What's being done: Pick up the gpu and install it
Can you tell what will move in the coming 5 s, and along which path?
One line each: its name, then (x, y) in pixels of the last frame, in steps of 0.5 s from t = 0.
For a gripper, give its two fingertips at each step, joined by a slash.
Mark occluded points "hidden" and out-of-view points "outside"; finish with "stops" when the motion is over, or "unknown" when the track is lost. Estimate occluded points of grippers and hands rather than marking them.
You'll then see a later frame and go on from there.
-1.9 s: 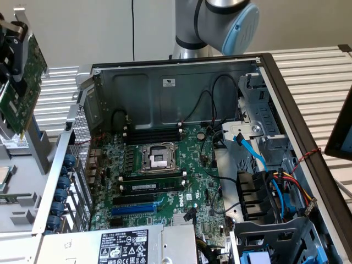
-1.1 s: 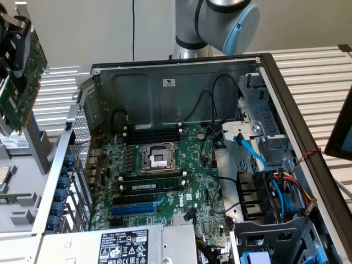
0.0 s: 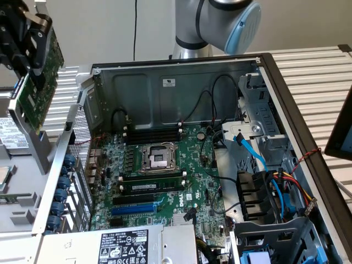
green graphics card with black fan: (37, 79) (47, 78) (57, 77) (68, 76) (80, 78) (93, 81) (105, 83) (116, 82) (119, 83) (129, 84) (140, 86)
gripper: (29, 98)/(17, 98) (42, 95)/(30, 95) (54, 90)/(42, 90) (66, 86)/(54, 86) (81, 84)/(68, 84) (96, 84)/(83, 83) (113, 82)/(100, 82) (126, 81)/(113, 81) (129, 81)/(116, 81) (140, 83)/(127, 83) (156, 85)/(143, 85)

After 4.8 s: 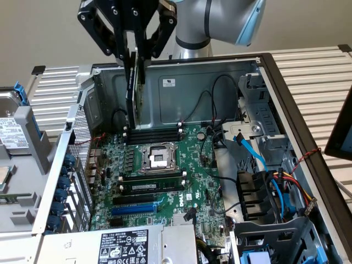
green graphics card with black fan: (136, 86) (145, 86) (151, 85) (151, 83) (151, 81) (151, 78) stops
gripper: (150, 84)/(136, 84) (165, 86)/(152, 86) (170, 86)/(157, 86) (170, 85)/(157, 85) (170, 81)/(157, 81) (169, 79)/(157, 79) (169, 79)/(156, 79) (169, 79)/(156, 79) (169, 79)/(156, 79) (166, 79)/(153, 80) (164, 80)/(151, 81)

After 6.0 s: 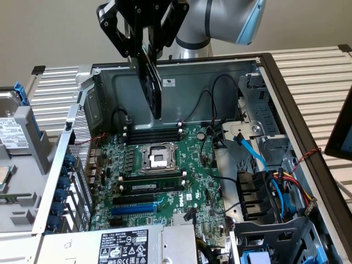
green graphics card with black fan: (146, 78) (145, 78) (143, 78) (142, 78) (141, 79) (140, 79) (139, 80) (139, 80) stops
gripper: (162, 80)/(150, 83) (160, 81)/(148, 84) (159, 81)/(147, 85) (157, 82)/(145, 86) (156, 83)/(145, 87) (156, 83)/(146, 88) (157, 83)/(147, 89) (155, 84)/(147, 90) (155, 85)/(147, 90) (155, 86)/(148, 92) (156, 86)/(150, 93)

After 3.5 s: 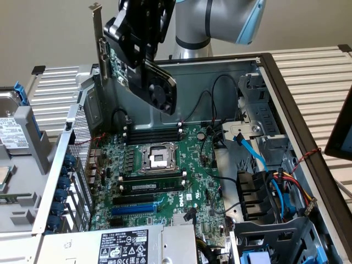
green graphics card with black fan: (139, 80) (138, 81) (138, 82) (137, 82) (137, 83) (137, 85) (138, 86) (138, 87) (137, 90) (136, 96) (135, 101)
gripper: (155, 84)/(147, 90) (155, 85)/(147, 90) (155, 86)/(148, 92) (156, 86)/(150, 93) (155, 87)/(151, 94) (157, 89)/(153, 96) (159, 91)/(156, 98) (159, 92)/(156, 99) (160, 94)/(158, 100) (160, 100)/(158, 107) (156, 106)/(154, 113)

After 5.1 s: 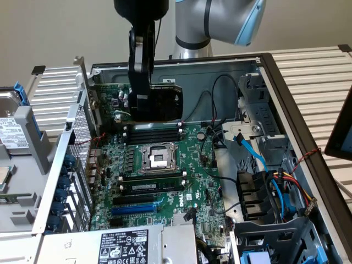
green graphics card with black fan: (135, 102) (134, 109) (133, 115) (132, 122) (132, 128) (131, 136) (131, 143) (131, 149) (131, 154) (131, 158) (131, 162)
gripper: (155, 108)/(154, 114) (152, 114)/(150, 121) (152, 121)/(150, 128) (152, 129)/(150, 136) (152, 134)/(150, 142) (150, 139)/(149, 147) (151, 147)/(149, 155) (152, 155)/(150, 163) (152, 160)/(150, 168) (151, 163)/(149, 171) (151, 165)/(150, 173)

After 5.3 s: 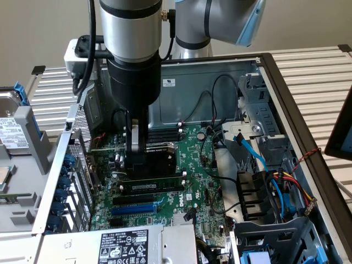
green graphics card with black fan: (131, 163) (130, 167) (128, 170) (127, 174) (127, 177) (125, 179) (125, 182) (124, 183) stops
gripper: (151, 168)/(150, 176) (150, 173)/(149, 181) (150, 178)/(148, 186) (147, 180)/(146, 188) (147, 184)/(146, 193) (146, 187)/(145, 195) (146, 189)/(144, 198) (145, 191)/(144, 199) stops

